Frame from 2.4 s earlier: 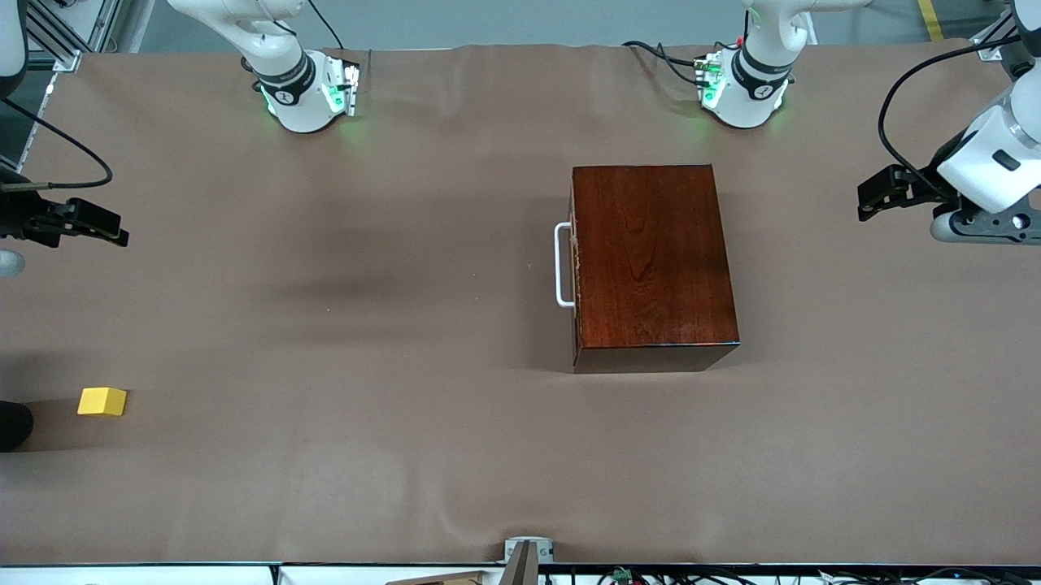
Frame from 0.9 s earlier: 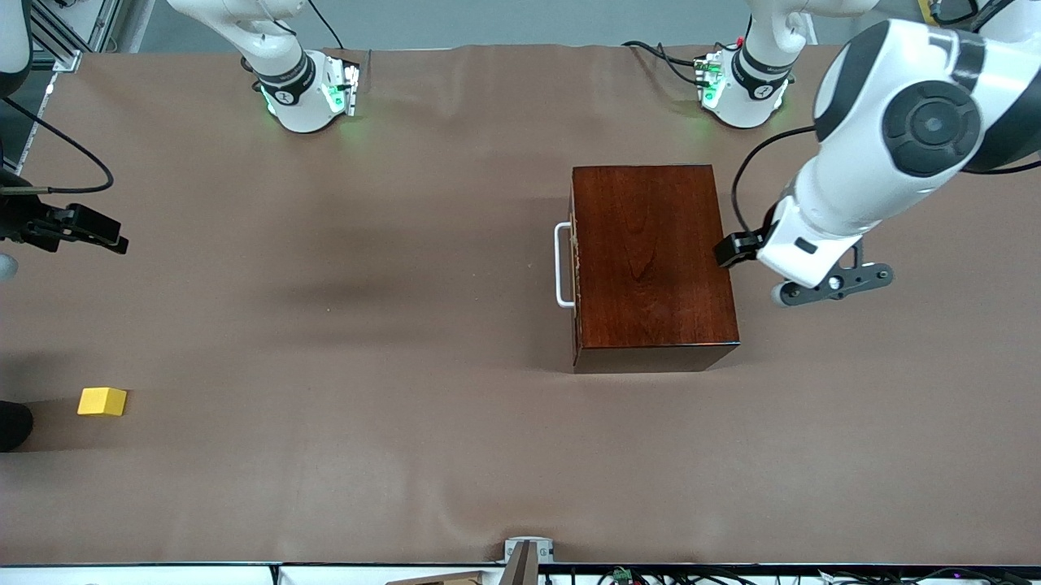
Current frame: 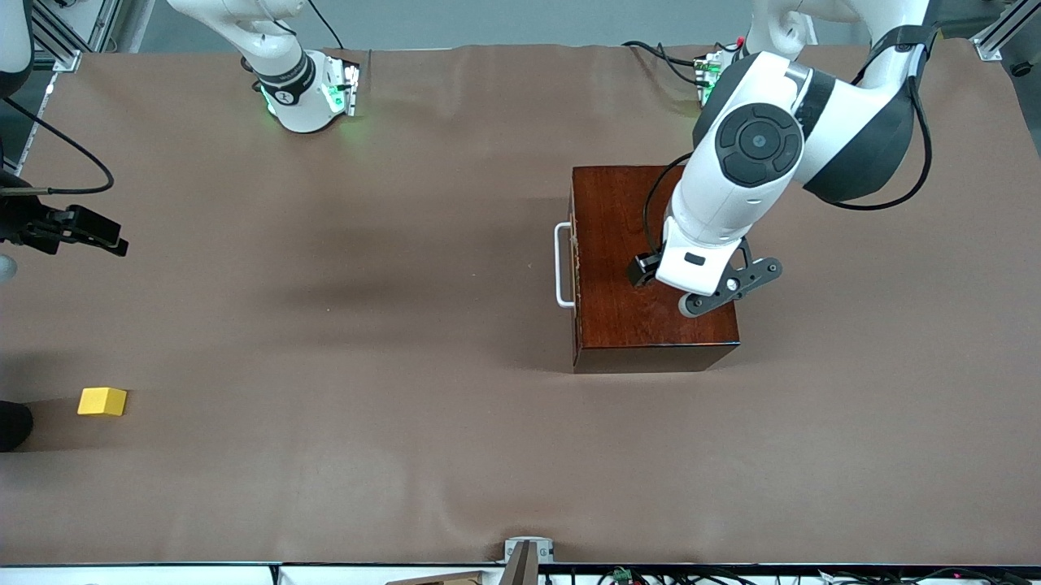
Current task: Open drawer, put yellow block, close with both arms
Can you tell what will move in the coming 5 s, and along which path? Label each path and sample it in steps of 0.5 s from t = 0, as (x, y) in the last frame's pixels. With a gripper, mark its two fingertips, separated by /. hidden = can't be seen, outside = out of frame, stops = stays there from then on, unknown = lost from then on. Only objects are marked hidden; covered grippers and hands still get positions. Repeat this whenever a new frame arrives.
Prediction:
robot's left gripper: (643, 279)/(695, 255) (639, 279)/(689, 253) (613, 283)/(659, 253) (572, 264)/(612, 228) (536, 264)/(569, 225) (514, 271)/(538, 228) (495, 277)/(511, 234) (500, 282)/(522, 243) (498, 283)/(530, 250) (498, 277)/(540, 255) (517, 276)/(561, 261)

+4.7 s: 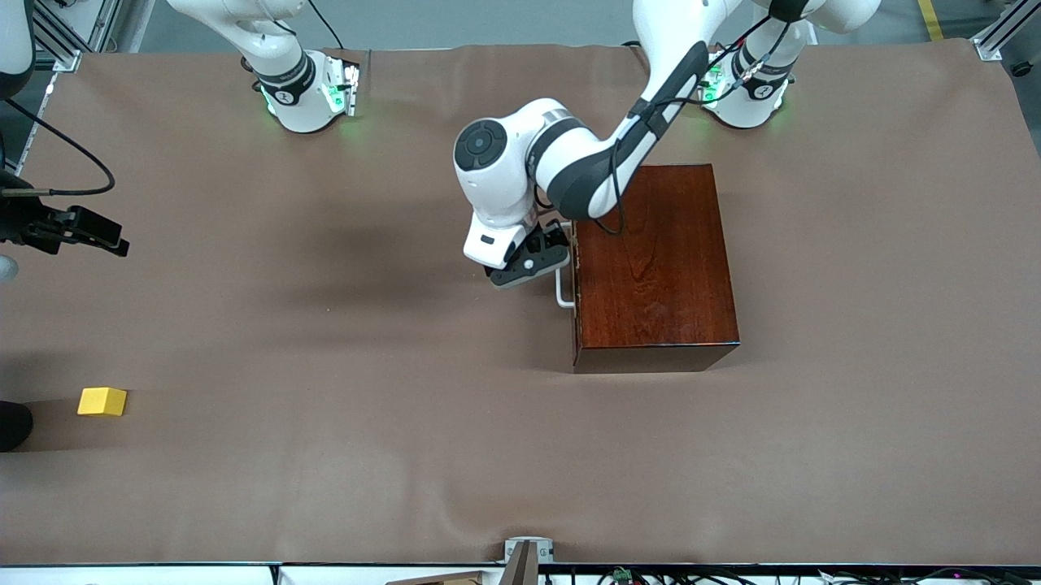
wooden drawer with white handle: (638, 265) (638, 265) (638, 265) (636, 265) (629, 266) (618, 267) (600, 267) (585, 268) (584, 268) (577, 268) (567, 268)
robot's left gripper: (508, 275)/(552, 258) (518, 277)/(562, 262) (517, 275)/(560, 262) (516, 272)/(559, 263) (511, 270)/(555, 261) (493, 270)/(537, 262) (475, 268)/(520, 263) (457, 269)/(502, 267) (456, 270)/(502, 268) (456, 270)/(501, 267) (424, 260)/(470, 263)

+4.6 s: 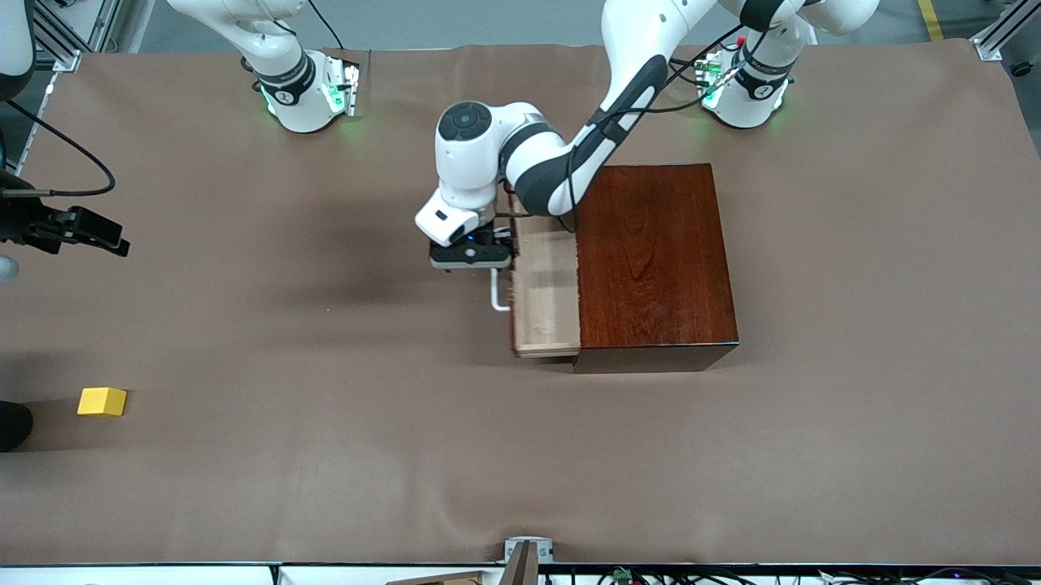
yellow block: (102, 401) (102, 401) (102, 401) (102, 401) (102, 401) (102, 401) (102, 401) (102, 401) (99, 398) (81, 361) (136, 302)
wooden drawer with white handle: (576, 268) (563, 268) (551, 268) (542, 268) stops
robot's left gripper: (446, 268)/(492, 267) (421, 259)/(467, 262) (408, 257)/(456, 261) (432, 285)/(484, 281) (586, 360)/(635, 334) (704, 370)/(753, 339) (776, 357)/(830, 329) (832, 338)/(891, 317) (859, 310)/(921, 295) (851, 286)/(914, 274) (844, 254)/(909, 245)
robot's right gripper: (61, 248)/(124, 250) (61, 248)/(124, 250) (58, 248)/(121, 250) outside/(3, 273) outside (6, 382)/(62, 381) (52, 393)/(100, 394) (76, 395)/(119, 396) (85, 404)/(112, 403) (58, 365)/(88, 364) (97, 291)/(133, 293)

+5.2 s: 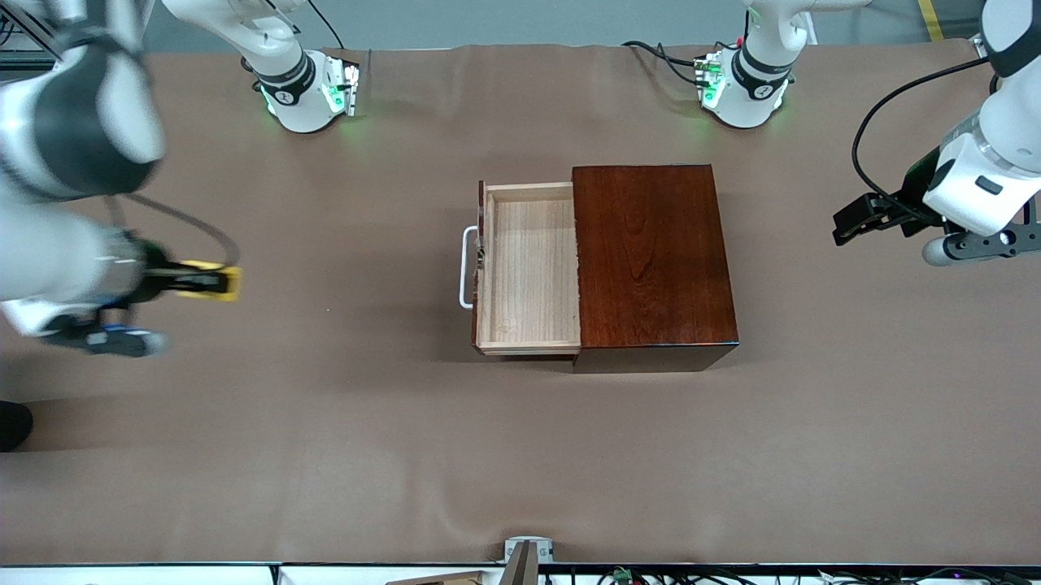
yellow block: (210, 281) (409, 272) (488, 302) (505, 305) (523, 308) stops
robot's left gripper: (839, 240)/(901, 232) (848, 232)/(914, 227) (857, 224)/(925, 222) (857, 225)/(925, 223) (856, 226)/(924, 224) (856, 226)/(923, 224) (843, 229)/(910, 227) (749, 243)/(810, 234) (646, 251)/(701, 233) (582, 249)/(629, 221) (556, 251)/(598, 218)
robot's right gripper: (193, 278)/(228, 283) (398, 262)/(431, 268) (476, 296)/(506, 300) (505, 308)/(533, 311) (506, 307)/(543, 311) (447, 292)/(497, 301) (244, 259)/(302, 273) (104, 263)/(163, 272) (83, 242)/(141, 250) (76, 237)/(136, 241) (76, 237)/(136, 241)

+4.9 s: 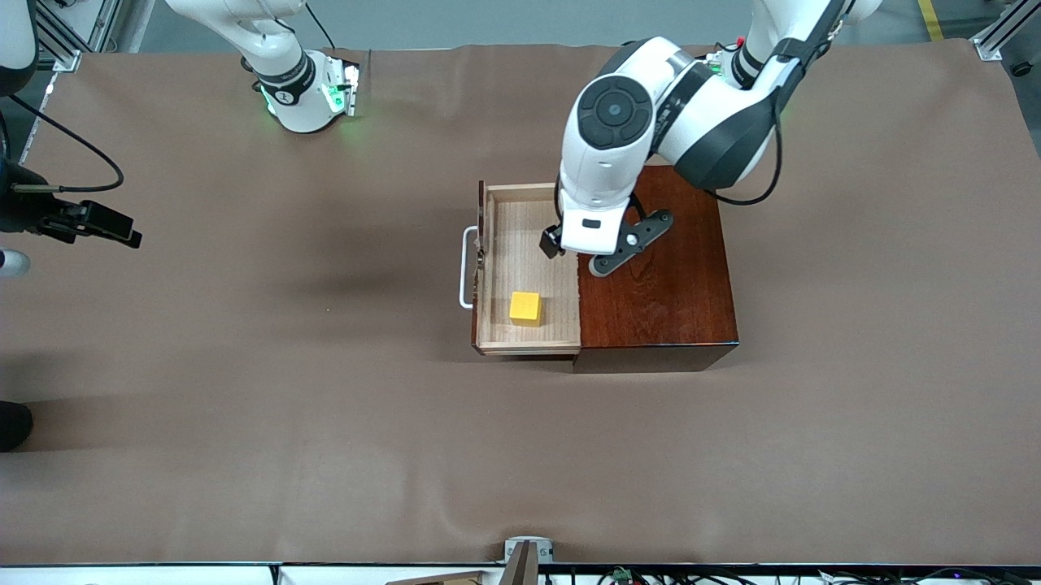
yellow block: (525, 309) (525, 309) (525, 309) (525, 309) (525, 309) (525, 309) (525, 309) (525, 309) (533, 309) (550, 309) (572, 309)
wooden drawer with white handle: (542, 268) (542, 268) (542, 268) (542, 268) (542, 268) (542, 268) (542, 268) (542, 268) (549, 268) (567, 268) (596, 267)
robot's left gripper: (560, 250)/(603, 218) (545, 255)/(583, 220) (520, 261)/(552, 224) (463, 265)/(485, 225) (448, 276)/(461, 235) (460, 280)/(468, 238) (463, 280)/(470, 239) (465, 280)/(471, 238) (474, 283)/(476, 240) (492, 283)/(493, 241) (521, 283)/(524, 242)

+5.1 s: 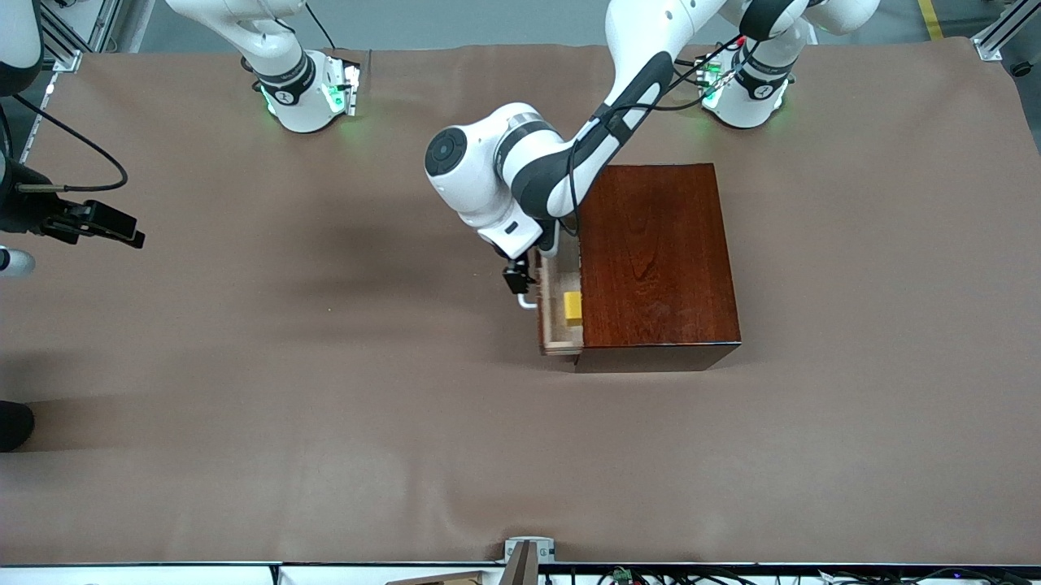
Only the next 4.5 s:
wooden drawer with white handle: (603, 267) (615, 266) (626, 265) (637, 265) stops
robot's left gripper: (530, 284)/(533, 243) (568, 288)/(569, 246) (577, 289)/(579, 247) (567, 274)/(570, 232) (642, 299)/(639, 249) (780, 344)/(773, 284) (881, 333)/(886, 272) (883, 278)/(920, 233) (886, 233)/(947, 215) (880, 210)/(948, 210)

